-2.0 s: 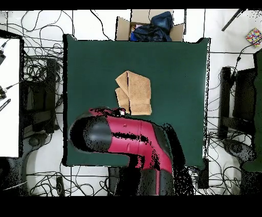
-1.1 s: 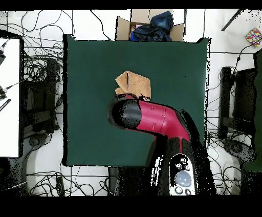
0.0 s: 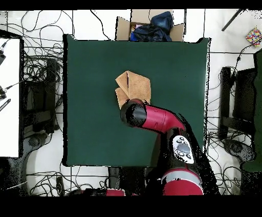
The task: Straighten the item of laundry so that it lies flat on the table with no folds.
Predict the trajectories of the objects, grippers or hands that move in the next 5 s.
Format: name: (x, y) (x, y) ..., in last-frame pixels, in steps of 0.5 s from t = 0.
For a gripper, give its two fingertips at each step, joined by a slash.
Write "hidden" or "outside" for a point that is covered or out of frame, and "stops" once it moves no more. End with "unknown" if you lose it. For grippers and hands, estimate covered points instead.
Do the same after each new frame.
gripper: (135, 103)/(142, 104) (136, 106)/(143, 106) (132, 108)/(139, 108) (128, 113)/(135, 113) (126, 116)/(133, 116) (123, 119)/(130, 119) (121, 118)/(128, 118) (124, 110)/(131, 111) (128, 104)/(136, 105) (134, 101)/(141, 101) (141, 96)/(148, 97)

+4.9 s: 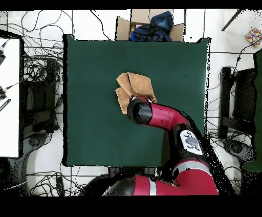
gripper: (138, 98)/(145, 99) (146, 94)/(154, 95) (149, 91)/(157, 91) (150, 89)/(157, 90) (140, 89)/(148, 89) (132, 93)/(140, 93) (130, 99)/(138, 98) (129, 100)/(137, 99) (133, 99)/(140, 98) stops

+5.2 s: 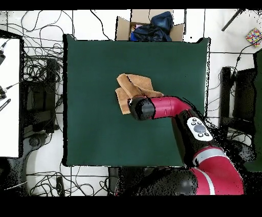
gripper: (132, 100)/(139, 99) (131, 101)/(137, 99) (135, 99)/(142, 97) (130, 99)/(137, 97) (123, 103)/(130, 101) (124, 105)/(131, 102) (128, 105)/(134, 102) (126, 107)/(133, 105) (127, 106)/(133, 104) (127, 106)/(133, 104) (132, 105)/(132, 105)

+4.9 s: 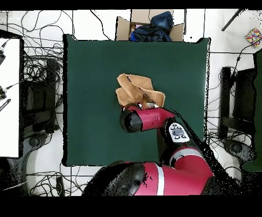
tan towel: (139, 95) (139, 95) (140, 95) (142, 99) (142, 104) stops
gripper: (130, 105)/(133, 104) (132, 105)/(132, 105) (132, 105)/(132, 105) (137, 105)/(137, 105) (140, 105)/(140, 105) (141, 103)/(141, 103) (139, 105)/(139, 105) (137, 106)/(137, 106) (137, 108)/(137, 108) (144, 106)/(144, 106) (146, 102)/(146, 102)

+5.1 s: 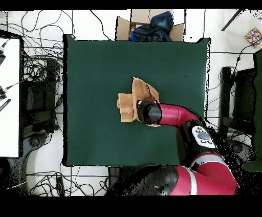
tan towel: (144, 104) (145, 104) (147, 104) (149, 102) (153, 100) (154, 101) (155, 101) (155, 100) (156, 98) stops
gripper: (145, 102)/(145, 102) (146, 101)/(146, 101) (147, 100)/(147, 100) (152, 97)/(152, 97) (158, 95)/(158, 95) (167, 87)/(167, 87) (172, 82)/(172, 82) (172, 81)/(172, 81) (175, 77)/(175, 77) (184, 69)/(184, 69) (185, 69)/(185, 69)

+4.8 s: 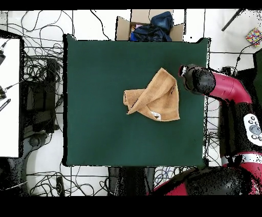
gripper: (187, 68)/(187, 68) (177, 74)/(177, 74) (169, 77)/(169, 77) (168, 78)/(168, 78) (157, 83)/(157, 83) (141, 88)/(141, 88) (141, 91)/(141, 91) (141, 93)/(148, 92) (138, 98)/(145, 97) (135, 108)/(142, 107) (136, 107)/(143, 107)

